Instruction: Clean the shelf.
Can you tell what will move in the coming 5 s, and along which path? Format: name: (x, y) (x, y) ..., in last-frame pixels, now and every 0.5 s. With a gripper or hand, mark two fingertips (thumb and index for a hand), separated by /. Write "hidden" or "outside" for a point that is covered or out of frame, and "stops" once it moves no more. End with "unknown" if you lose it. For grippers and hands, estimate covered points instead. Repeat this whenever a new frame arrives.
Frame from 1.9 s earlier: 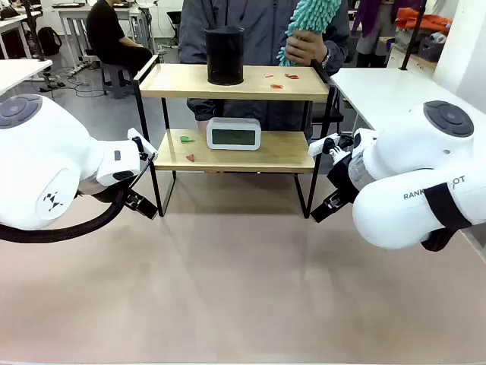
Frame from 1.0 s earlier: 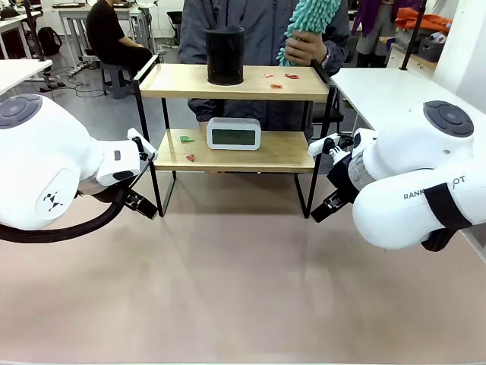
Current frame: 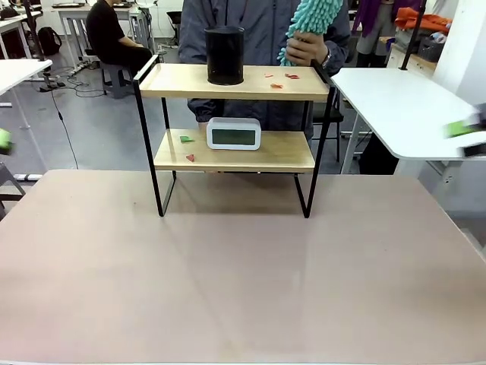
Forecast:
teal microfiber duster: (315, 14) (320, 12) (355, 26) (365, 51) (375, 77) (384, 98) stops
hand on the right: (304, 32)/(294, 33) (308, 31)/(298, 33) (333, 44)/(317, 53) (342, 56)/(329, 73) (351, 69)/(341, 93) (359, 78)/(351, 110) (360, 79)/(352, 111) (360, 80)/(351, 113) (359, 80)/(351, 112) stops
robot's left gripper: (2, 142)/(10, 150) outside outside outside stops
robot's right gripper: (466, 156)/(453, 132) outside outside outside outside outside (473, 125)/(481, 81) (409, 125)/(416, 80) (405, 129)/(410, 85) (408, 126)/(413, 82) (405, 112)/(406, 99)

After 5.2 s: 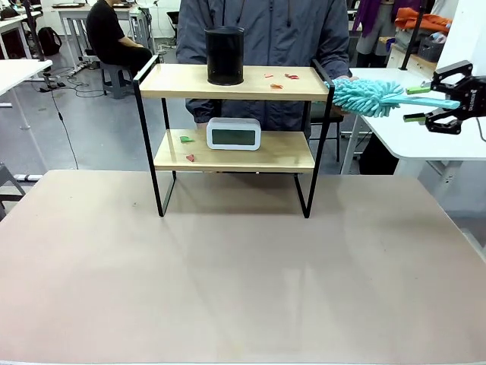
teal microfiber duster: (384, 99) (388, 97) (393, 95) (410, 99) (464, 132) (461, 159) (465, 157) (465, 157) (465, 157) (464, 156) (457, 160)
white digital clock: (234, 134) (234, 134) (234, 134) (234, 134) (234, 134) (234, 134) (237, 130) (253, 108) (244, 47) (225, 6) (225, 7)
hand on the right: (357, 78)/(349, 110) (342, 106)/(341, 132) (328, 135)/(332, 153) (310, 155)/(317, 167) (284, 144)/(287, 155) (274, 136)/(275, 145) (247, 114)/(240, 117) (258, 101)/(262, 115) (248, 41)/(241, 48) (230, 3)/(220, 3) (230, 3)/(220, 5)
hand on the left: (211, 158)/(208, 171) (206, 157)/(203, 169) (201, 155)/(198, 168) (195, 153)/(191, 166) (184, 152)/(180, 164) (183, 152)/(179, 164) (185, 150)/(181, 162) (188, 148)/(185, 160) (185, 150)/(181, 162) stops
robot's right gripper: (404, 115)/(406, 96) (403, 110)/(404, 104) (403, 110)/(403, 104) (446, 113)/(446, 108) outside outside outside outside outside outside outside

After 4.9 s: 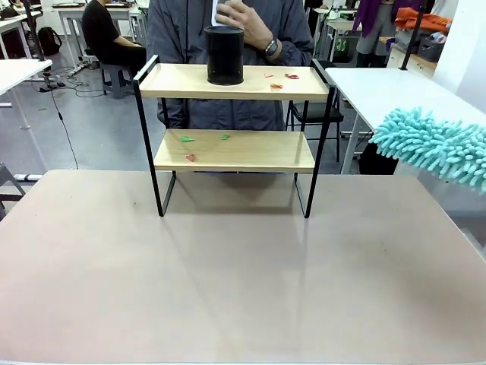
teal microfiber duster: (463, 155) (433, 181) (368, 196) (359, 175) (339, 161) (286, 155) (291, 152) (292, 152) (269, 145) (250, 146) (235, 151)
white digital clock: (224, 8) (230, 2) (255, 2) (264, 2) (269, 2) (273, 2) (273, 2) (272, 2) stops
green paper scrap: (225, 137) (225, 137) (225, 137) (225, 137) (225, 137) (225, 137) (225, 137) (225, 137) (225, 137) (217, 139) (197, 144)
hand on the right: (229, 3)/(219, 6) (234, 1)/(224, 2) (260, 1)/(250, 1) (268, 1)/(257, 2) (273, 1)/(262, 2) (276, 1)/(267, 2) (276, 1)/(267, 2) (276, 1)/(266, 2) stops
hand on the left: (183, 152)/(179, 164) (185, 151)/(181, 163) (200, 151)/(197, 163) (209, 148)/(205, 161) (213, 147)/(209, 160) (216, 147)/(213, 159) stops
robot's right gripper: outside outside (435, 227)/(434, 228) (423, 216)/(421, 217) (376, 188)/(372, 188) (312, 185)/(308, 184) (309, 182)/(304, 181) (310, 180)/(305, 180) (283, 173)/(279, 172) (255, 174)/(250, 174) (237, 177)/(232, 177)

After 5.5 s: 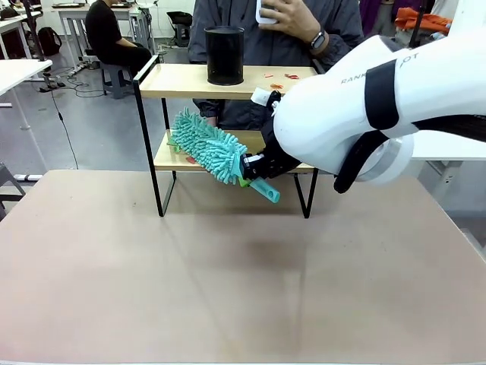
teal microfiber duster: (220, 156) (217, 160) (214, 163) (230, 173) (251, 181) (324, 158) (385, 144) (414, 148) (443, 152) (453, 154) (453, 154)
white digital clock: (268, 4) (267, 4) (266, 4) (265, 4) (265, 5) (265, 5) (261, 28) (253, 64) (245, 100) (239, 126) (238, 130)
green paper scrap: (172, 141) (167, 152) (161, 162) (156, 193) (155, 211) stops
green paper scrap: (177, 148) (172, 157) (167, 165) (172, 194) (176, 211) stops
red paper scrap: (191, 160) (194, 184) (197, 209) (199, 219) stops
hand on the right: (272, 1)/(262, 2) (271, 1)/(261, 2) (270, 1)/(260, 2) (269, 1)/(259, 2) (269, 1)/(259, 2) (269, 1)/(259, 3) (266, 21)/(258, 26) (259, 55)/(254, 63) (253, 88)/(250, 99) (243, 108)/(248, 121) (224, 52)/(249, 42)
hand on the left: (217, 144)/(213, 157) (217, 144)/(213, 157) (216, 144)/(212, 157) (215, 144)/(211, 157) (214, 144)/(211, 157) (214, 144)/(210, 157) (214, 144)/(210, 157) (213, 144)/(209, 156) (212, 144)/(208, 156) (210, 144)/(206, 156) (207, 144)/(203, 156)
robot's right gripper: (245, 183)/(240, 183) (249, 185)/(244, 185) (243, 190)/(238, 190) (266, 201)/(262, 201) (297, 205)/(295, 205) (378, 201)/(378, 201) outside outside (477, 191)/(478, 185) (483, 188)/(484, 183) (483, 188)/(484, 183)

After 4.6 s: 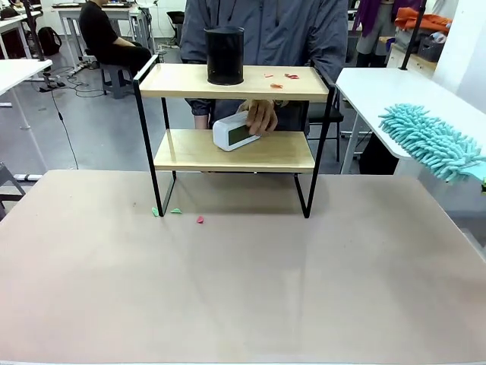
teal microfiber duster: (453, 154) (453, 154) (453, 154) (449, 145) (403, 103) (346, 54) (347, 52) (341, 54) (333, 64) (326, 79) (320, 95)
black cylindrical pen holder: (225, 56) (225, 56) (229, 25) (236, 2) (236, 1) (234, 1) (241, 1) (263, 0) (272, 0) (278, 0) (284, 1)
red paper scrap: (292, 76) (292, 76) (292, 76) (292, 76) (292, 76) (292, 76) (292, 76) (292, 76) hidden hidden (241, 179)
pink paper scrap: (268, 75) (268, 75) (268, 75) (268, 75) (268, 75) (268, 75) (268, 75) (268, 75) (268, 75) (250, 91) (219, 117)
orange-pink paper scrap: (276, 86) (276, 86) (276, 86) (276, 86) (276, 86) (276, 86) (276, 86) (276, 86) (276, 86) (281, 131) (288, 206)
hand on the right: (240, 110)/(248, 124) (220, 37)/(249, 21) (229, 11)/(239, 8) (235, 1)/(243, 6) (236, 1)/(245, 7) (232, 1)/(241, 11) (241, 1)/(249, 9) (265, 1)/(272, 7) (273, 1)/(280, 6) (279, 1)/(286, 7) (285, 1)/(291, 9)
hand on the left: (210, 144)/(206, 156) (206, 144)/(202, 157) (197, 146)/(193, 158) (188, 149)/(184, 161) (184, 151)/(180, 163) (183, 152)/(179, 164) (188, 150)/(184, 162) (204, 150)/(200, 162) (212, 149)/(209, 161) (217, 150)/(213, 164) (220, 154)/(216, 169)
robot's right gripper: (483, 188)/(484, 183) (483, 188)/(484, 183) (483, 188)/(484, 183) (482, 188)/(484, 182) (431, 94)/(433, 89) (375, 90)/(375, 85) (364, 79)/(362, 75) (359, 80)/(356, 76) (350, 89)/(346, 85) (350, 97)/(346, 92) (366, 112)/(365, 106)

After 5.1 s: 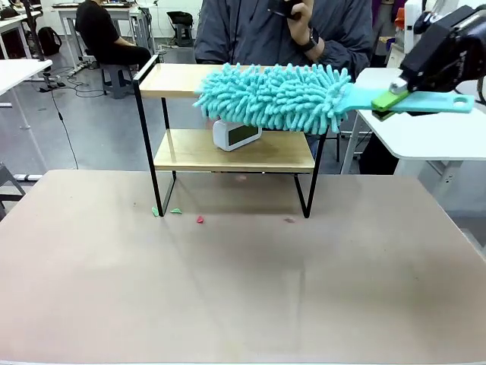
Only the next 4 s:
teal microfiber duster: (319, 99) (335, 91) (384, 51) (474, 58) (453, 102) (432, 145) (428, 154) (428, 154) (453, 105)
black cylindrical pen holder: (286, 1) (286, 1) hidden (277, 6) (260, 28) (243, 50) (239, 55) stops
red paper scrap: (241, 179) (258, 246) stops
pink paper scrap: (213, 122) (260, 222) stops
hand on the right: (286, 1)/(292, 10) (287, 1)/(293, 10) (287, 1)/(294, 9) (277, 4)/(286, 14) (262, 17)/(271, 22) (247, 29)/(257, 30) (270, 78)/(277, 82) (301, 135)/(306, 143) (307, 146)/(310, 156)
hand on the left: (220, 154)/(216, 170) (220, 156)/(216, 172) (219, 155)/(215, 170) (218, 151)/(214, 165) (215, 149)/(211, 162) (211, 147)/(207, 159) stops
robot's right gripper: (374, 114)/(373, 108) (391, 114)/(392, 106) (474, 70)/(480, 60) outside (450, 178)/(452, 171) (462, 173)/(464, 166) (462, 173)/(464, 166) (462, 173)/(464, 166) outside

